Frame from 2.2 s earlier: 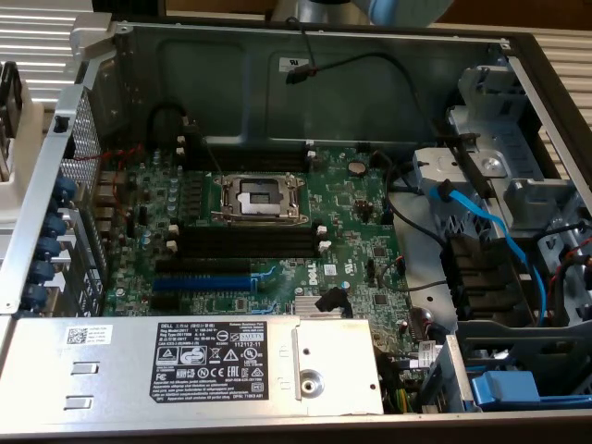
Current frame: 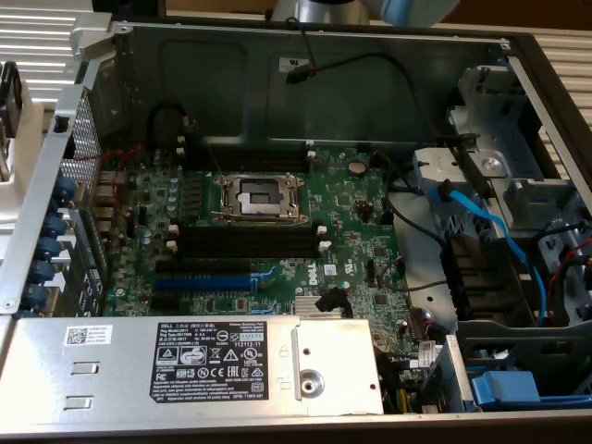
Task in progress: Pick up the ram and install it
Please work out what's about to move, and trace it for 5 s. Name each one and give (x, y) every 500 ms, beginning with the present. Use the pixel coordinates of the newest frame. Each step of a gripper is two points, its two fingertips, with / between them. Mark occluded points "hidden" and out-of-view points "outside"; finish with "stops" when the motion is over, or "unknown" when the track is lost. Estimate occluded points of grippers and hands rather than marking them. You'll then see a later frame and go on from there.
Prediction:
green RAM stick: hidden hidden hidden hidden hidden (3, 57) (8, 54) (16, 51) (28, 52) (39, 55) (75, 57)
gripper: outside outside outside outside outside outside outside outside outside (36, 44)/(36, 46) (75, 45)/(75, 47)

